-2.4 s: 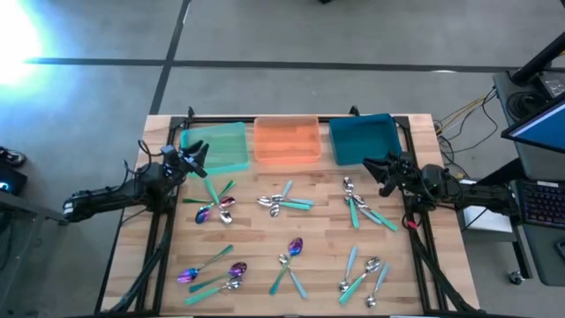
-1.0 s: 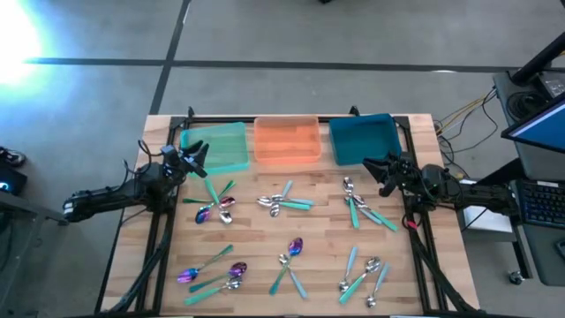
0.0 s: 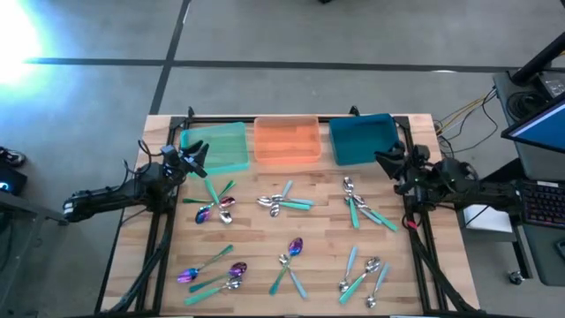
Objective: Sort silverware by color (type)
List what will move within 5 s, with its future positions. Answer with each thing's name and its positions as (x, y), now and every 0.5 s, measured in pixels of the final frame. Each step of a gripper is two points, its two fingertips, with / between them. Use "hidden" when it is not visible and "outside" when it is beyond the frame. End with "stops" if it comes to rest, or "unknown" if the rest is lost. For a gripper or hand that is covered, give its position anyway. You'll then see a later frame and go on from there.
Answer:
robot's left gripper: (203, 142)/(208, 144) (203, 142)/(208, 144) (200, 140)/(206, 142) (201, 140)/(205, 142) (203, 140)/(206, 141) (203, 140)/(206, 141) (204, 140)/(207, 141) (211, 143)/(213, 145) (230, 151)/(234, 155) (239, 168)/(242, 173) (240, 173)/(242, 178)
robot's right gripper: (369, 157)/(368, 154) (352, 162)/(353, 159) (344, 166)/(345, 163) (337, 176)/(338, 173) (336, 177)/(337, 174) (336, 177)/(337, 174) (336, 178)/(337, 174) (335, 178)/(336, 175) (330, 180)/(332, 176) (318, 189)/(318, 186) (306, 195)/(306, 192)

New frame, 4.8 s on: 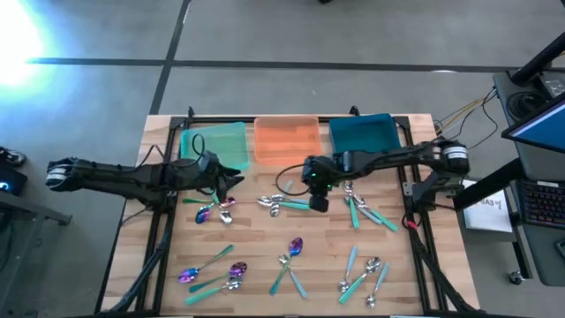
small blue-handled spoon: (293, 201) (293, 201) (291, 199) (291, 199) (292, 199) (294, 197) (296, 181) (332, 142) (358, 138) (366, 140) (366, 139)
robot's left gripper: (241, 173)/(244, 178) (237, 171)/(238, 177) (226, 165)/(227, 170) (225, 164)/(226, 170) (225, 164)/(226, 170) (225, 164)/(226, 171) (227, 165)/(228, 171) (230, 166)/(231, 173) stops
robot's right gripper: (308, 192)/(309, 189) (303, 203)/(303, 199) (299, 202)/(300, 199) (298, 202)/(299, 198) (299, 199)/(300, 196) (302, 199)/(302, 197) (298, 187)/(298, 185) (340, 143)/(341, 142) (369, 145)/(370, 144) (353, 152)/(359, 146) (313, 187)/(315, 181)

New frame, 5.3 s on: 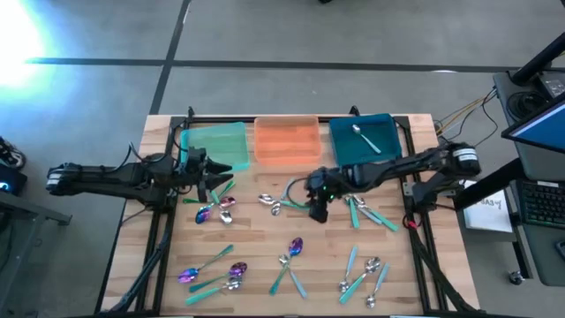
green-handled silver spoon: (284, 203) (283, 202) (281, 199) (281, 198) (281, 196) (280, 189) (269, 171) (245, 164) (244, 158) (242, 153) (253, 142)
robot's left gripper: (232, 169)/(233, 175) (231, 173)/(231, 180) (229, 171)/(229, 178) (229, 171)/(229, 178) (229, 171)/(229, 179) (229, 183)/(231, 189) (243, 175)/(244, 181) (247, 165)/(249, 172) (251, 162)/(252, 165) (251, 155)/(252, 156) (260, 138)/(261, 140)
robot's right gripper: (304, 204)/(305, 198) (295, 208)/(296, 202) (295, 203)/(296, 197) (294, 202)/(295, 196) (297, 200)/(298, 194) (299, 198)/(300, 196) (282, 172)/(282, 168) (259, 169)/(260, 166) (259, 171)/(259, 168) (265, 170)/(267, 161) (286, 161)/(290, 150)

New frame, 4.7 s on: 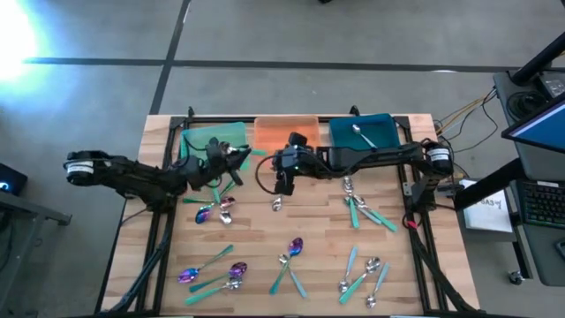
green-handled silver spoon: (242, 150) (260, 136) (268, 139) (290, 156) stops
iridescent spoon: (214, 204) (214, 204) (214, 204) (214, 204) (214, 204) (213, 204) (213, 204) (212, 205) (211, 205) (209, 204) (207, 171)
green-handled silver spoon: (218, 201) (218, 201) (218, 201) (218, 201) (218, 201) (218, 201) (218, 202) (218, 202) (218, 203) (218, 204) (226, 214)
robot's left gripper: (250, 147)/(251, 148) (270, 135)/(271, 136) (272, 127)/(276, 130) (270, 135)/(273, 139) (264, 174)/(266, 179) (247, 195)/(249, 200) (210, 202)/(214, 207) (205, 204)/(209, 209) (206, 206)/(209, 210) (207, 206)/(207, 206) (203, 174)/(204, 175)
robot's right gripper: (274, 165)/(277, 154) (290, 160)/(294, 150) (300, 161)/(303, 152) (301, 161)/(305, 152) (301, 158)/(305, 150) (309, 164)/(312, 156) (311, 171)/(315, 162) stops

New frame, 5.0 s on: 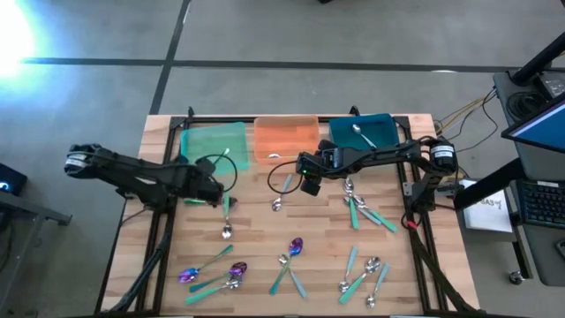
iridescent spoon: (207, 171) (200, 146) (206, 147) (209, 150) stops
robot's left gripper: (203, 174)/(204, 175) (195, 149)/(195, 149) (197, 135)/(199, 137) (208, 139)/(214, 144) (240, 165)/(244, 171) (244, 180)/(248, 187) stops
robot's right gripper: (308, 170)/(312, 162) (307, 170)/(311, 161) (309, 170)/(313, 162) (321, 172)/(325, 164) (326, 181)/(329, 173) (345, 199)/(351, 192) (361, 215)/(368, 208) (360, 217)/(365, 212) (359, 217)/(363, 214) (362, 215)/(363, 214) (373, 208)/(374, 207)

